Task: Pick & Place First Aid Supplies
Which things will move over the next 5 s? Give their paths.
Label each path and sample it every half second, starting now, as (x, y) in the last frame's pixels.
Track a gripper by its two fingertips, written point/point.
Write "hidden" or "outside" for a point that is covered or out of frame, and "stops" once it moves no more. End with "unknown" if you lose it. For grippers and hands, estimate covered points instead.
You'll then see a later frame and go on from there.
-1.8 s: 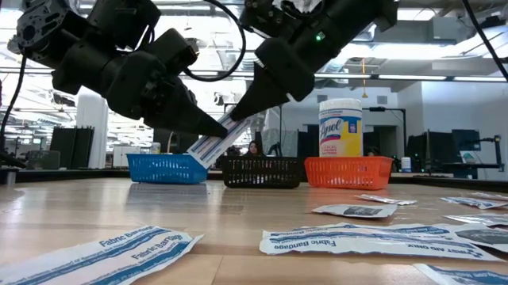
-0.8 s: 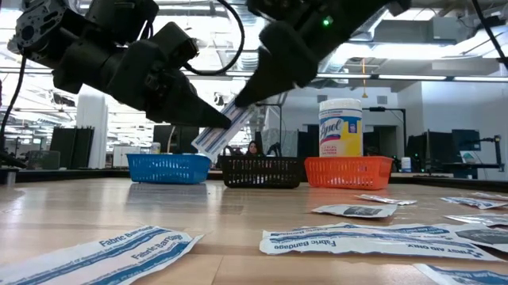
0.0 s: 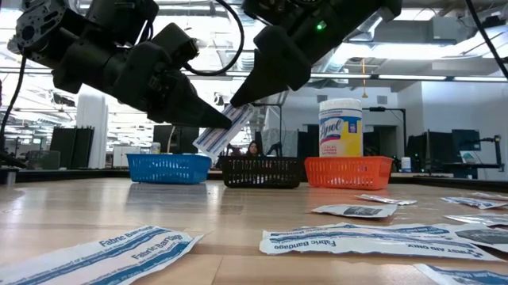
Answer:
white and blue fabric bandage packet: (224, 131) (221, 134) (197, 111) (172, 125) (157, 158) hidden hidden hidden hidden hidden hidden
white and blue fabric bandage packet: (103, 260) (103, 260) (103, 260) (103, 260) (103, 260) (103, 260) (103, 260) (103, 260) (103, 260) (103, 260) (110, 250)
robot's left gripper: (228, 122)/(228, 122) (225, 128)/(225, 128) (218, 112)/(218, 112) (171, 118)/(171, 118) (152, 164)/(156, 164) (162, 123)/(168, 121) (182, 77)/(178, 67) (173, 62)/(151, 44) (187, 122)/(116, 81) (212, 155)/(142, 143) (207, 218)/(141, 223)
robot's right gripper: (234, 103)/(234, 103) (244, 96)/(244, 96) (257, 100)/(257, 99) (253, 102)/(253, 102) (254, 106)/(255, 106) (257, 109)/(258, 109) (262, 82)/(262, 82) (291, 77)/(291, 77) (287, 85)/(287, 85) stops

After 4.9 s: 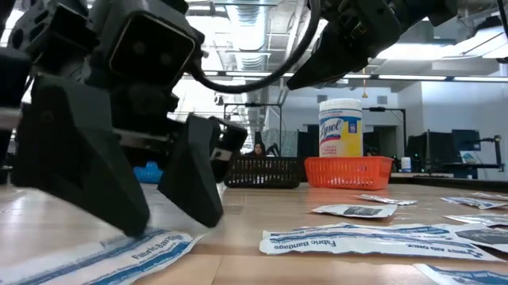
white and blue fabric bandage packet: (103, 260) (139, 212) (175, 165) hidden hidden hidden hidden hidden hidden hidden hidden
small foil sachet: (385, 199) (385, 199) (385, 199) (385, 199) (385, 199) (385, 199) (385, 199) (385, 199) (378, 199) (371, 199) (370, 198)
robot's left gripper: (203, 204)/(130, 206) (182, 258)/(177, 259) (206, 167)/(206, 167) (172, 119)/(172, 119) (182, 144)/(182, 146) (199, 131)/(200, 133) (204, 92)/(196, 86) (201, 90)/(192, 82) (205, 93)/(198, 87) stops
robot's right gripper: (289, 86)/(289, 86) (290, 86)/(290, 86) (290, 87)/(289, 87) (288, 88)/(288, 88) (286, 89)/(286, 89) (292, 94)/(292, 94) (314, 103)/(314, 103) (374, 161)/(378, 162) (366, 204)/(370, 203) (349, 182)/(353, 183) (358, 197)/(361, 195)

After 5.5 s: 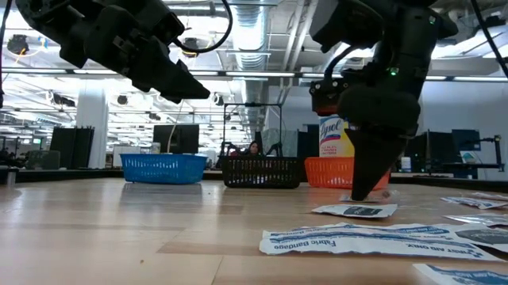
small foil sachet: (369, 196) (362, 179) (342, 122) (352, 147) hidden hidden hidden hidden hidden hidden hidden
white and black wipe packet: (356, 211) (356, 211) (356, 211) (356, 211) (356, 211) (356, 211) (345, 206) (331, 200) (320, 195) (310, 194) (312, 193)
robot's right gripper: (364, 210)/(365, 209) (350, 196)/(350, 196) (329, 111)/(329, 111) (347, 152)/(349, 151) (345, 139)/(351, 137) (341, 108)/(346, 111) (359, 210)/(358, 208) (325, 195)/(329, 192) (324, 196)/(328, 194) (307, 193)/(308, 190) (321, 187)/(321, 186)

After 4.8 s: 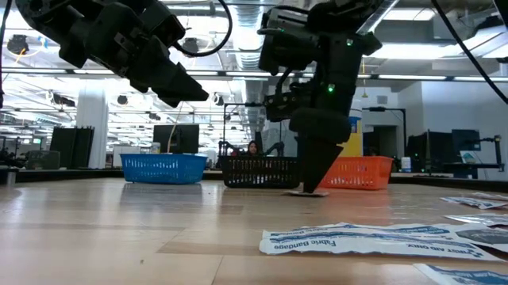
white and black wipe packet: (306, 193) (322, 194) (324, 194) (327, 194) (329, 195) (310, 178) (292, 161) (274, 146) hidden hidden hidden
robot's left gripper: (205, 95)/(198, 88) (202, 99)/(195, 93) (199, 97)/(190, 90) (199, 97)/(190, 90) (197, 100)/(189, 92) (194, 105)/(186, 96) (194, 105)/(186, 97) (193, 106)/(185, 98) (192, 108)/(184, 99) (192, 108)/(184, 100) (189, 112)/(181, 104)
robot's right gripper: (309, 194)/(310, 191) (311, 171)/(312, 171) (316, 170)/(316, 172) (320, 187)/(326, 184) (322, 198)/(331, 195) (324, 197)/(327, 195) (295, 161)/(298, 161) (266, 140)/(268, 140) (265, 142)/(269, 142) (257, 135)/(265, 137) (328, 107)/(305, 126)

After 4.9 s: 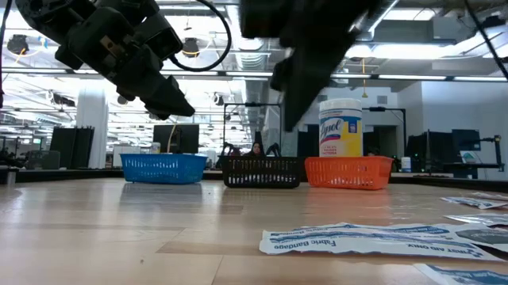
white and blue fabric bandage packet: (375, 241) (375, 241) (373, 242) (355, 233) (271, 201) (251, 194) (249, 194) (245, 192) (237, 184) (221, 164) (215, 156)
robot's left gripper: (190, 111)/(182, 103) (188, 114)/(180, 106) (185, 130)/(177, 123) (184, 139)/(175, 133) (186, 131)/(178, 123) (189, 129)/(181, 120) (189, 129)/(181, 120) (189, 129)/(181, 121) (193, 131)/(189, 122) (197, 156)/(196, 148) (207, 163)/(207, 159)
robot's right gripper: (299, 115)/(289, 129) (481, 118)/(376, 151) (419, 256)/(363, 240) (362, 235)/(359, 234) (259, 112)/(259, 112) (263, 172)/(261, 169) (270, 209)/(264, 201) (268, 206)/(267, 205) (252, 182)/(252, 181) (234, 160)/(234, 160) (230, 154)/(230, 154)

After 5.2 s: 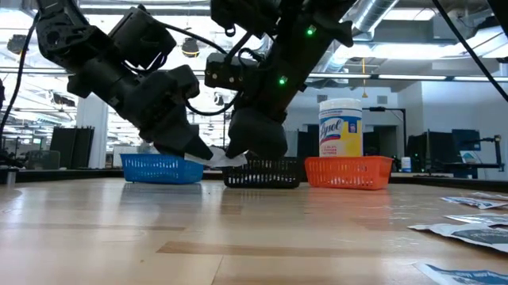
robot's right gripper: (230, 154)/(230, 154) (229, 155)/(230, 152) (223, 162)/(228, 152) (209, 164)/(216, 155) (204, 162)/(212, 156) (206, 162)/(212, 157) (222, 168)/(222, 167) (224, 168)/(224, 168) (226, 170)/(227, 169) (229, 172)/(231, 168) (229, 174)/(232, 167)

